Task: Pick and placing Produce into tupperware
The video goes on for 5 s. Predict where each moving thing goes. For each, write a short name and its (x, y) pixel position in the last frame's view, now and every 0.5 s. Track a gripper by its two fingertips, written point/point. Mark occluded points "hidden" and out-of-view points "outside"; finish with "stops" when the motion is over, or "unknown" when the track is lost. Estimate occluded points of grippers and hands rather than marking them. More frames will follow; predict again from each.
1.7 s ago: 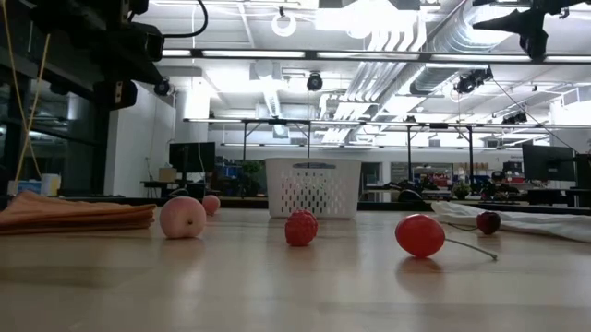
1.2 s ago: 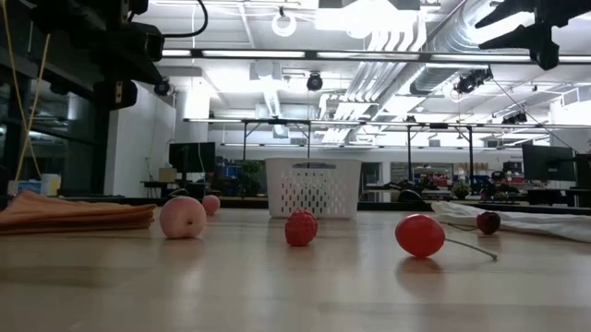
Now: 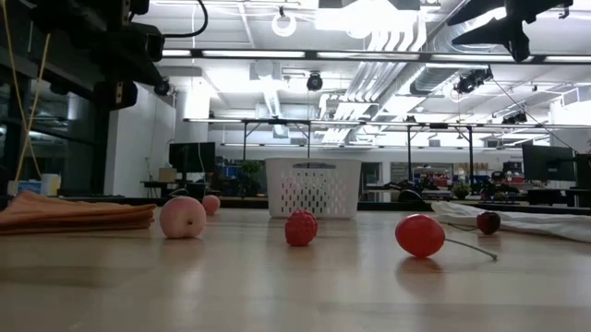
robot's right gripper: (445, 28)/(449, 44) (439, 37)/(446, 55) (475, 64)/(488, 77) (502, 71)/(523, 81) (505, 87)/(532, 94) (486, 132)/(507, 136) (496, 173)/(516, 177) (473, 186)/(493, 191) (459, 187)/(477, 191) (456, 190)/(475, 194) (471, 206)/(490, 209)

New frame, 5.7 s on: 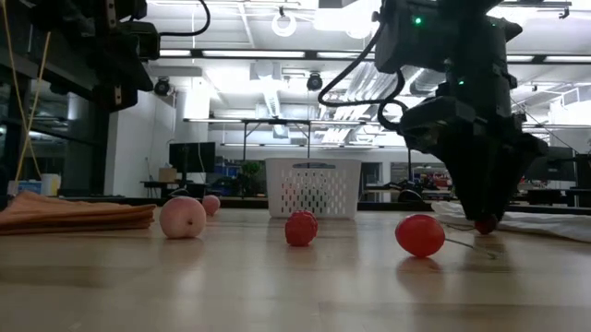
dark red cherry: (486, 222) (486, 223) (484, 223) (467, 193) (455, 134) (451, 62) (468, 18) hidden hidden hidden hidden
robot's left gripper: (150, 89)/(150, 88) (148, 90)/(148, 90) (148, 90)/(148, 90) (148, 90)/(148, 90) (148, 90)/(148, 90) (148, 90)/(148, 90) (148, 90)/(148, 90) (163, 83)/(163, 83) (173, 75)/(173, 74) stops
robot's right gripper: (473, 223)/(492, 225) (474, 232)/(493, 234) (477, 233)/(489, 233) (473, 228)/(484, 229) (452, 138)/(462, 143) (440, 65)/(449, 74) (458, 16)/(463, 29) outside outside outside outside

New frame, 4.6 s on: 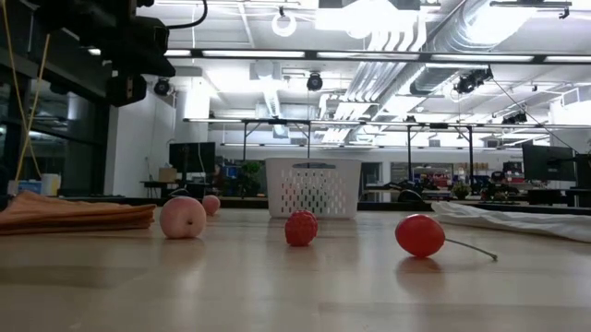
dark red cherry: hidden hidden hidden (356, 32) (353, 59) (347, 88) (332, 109) (324, 135) (327, 154) hidden hidden
robot's right gripper: outside outside outside (348, 15)/(350, 24) (347, 67)/(350, 72) (342, 91)/(345, 94) (325, 112)/(328, 115) (320, 139)/(323, 141) (322, 158)/(325, 161) (333, 176)/(336, 178) (327, 174)/(330, 177)

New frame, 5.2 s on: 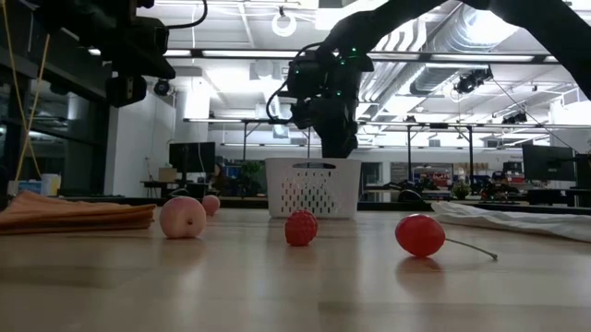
robot's left gripper: (174, 77)/(174, 76) (174, 77)/(174, 76) (174, 77)/(174, 76) (174, 76)/(174, 76) (174, 76)/(174, 76) (175, 75)/(175, 75) (177, 74)/(177, 73) (190, 58)/(190, 57) outside outside outside
robot's right gripper: (326, 174)/(330, 178) (316, 145)/(320, 150) (313, 70)/(317, 79) (333, 19)/(336, 29) outside outside outside outside outside outside outside

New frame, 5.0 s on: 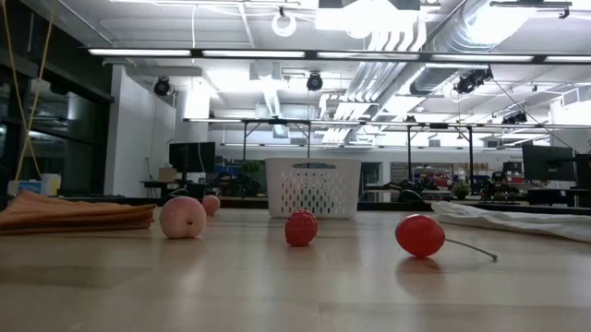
robot's left gripper: outside outside outside outside (195, 32)/(195, 32) (205, 76)/(210, 73) (217, 110)/(223, 105) (196, 160)/(203, 157) (207, 173)/(212, 170) (203, 181)/(207, 179) (206, 194)/(210, 192)

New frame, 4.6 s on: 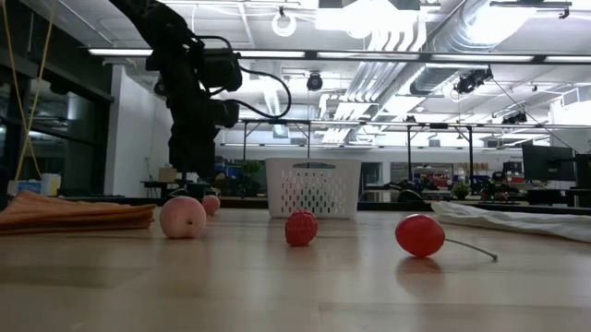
small pink peach: (211, 205) (211, 205) (220, 205) (221, 205) (222, 206) (221, 206) (221, 206) (221, 206) (221, 206) (222, 203) (227, 189)
robot's left gripper: (206, 181)/(210, 178) (205, 198)/(209, 196) (211, 202)/(216, 200) (222, 199)/(227, 197) (224, 198)/(227, 195) (223, 199)/(226, 195) (220, 200)/(224, 196) (220, 210)/(225, 206) stops

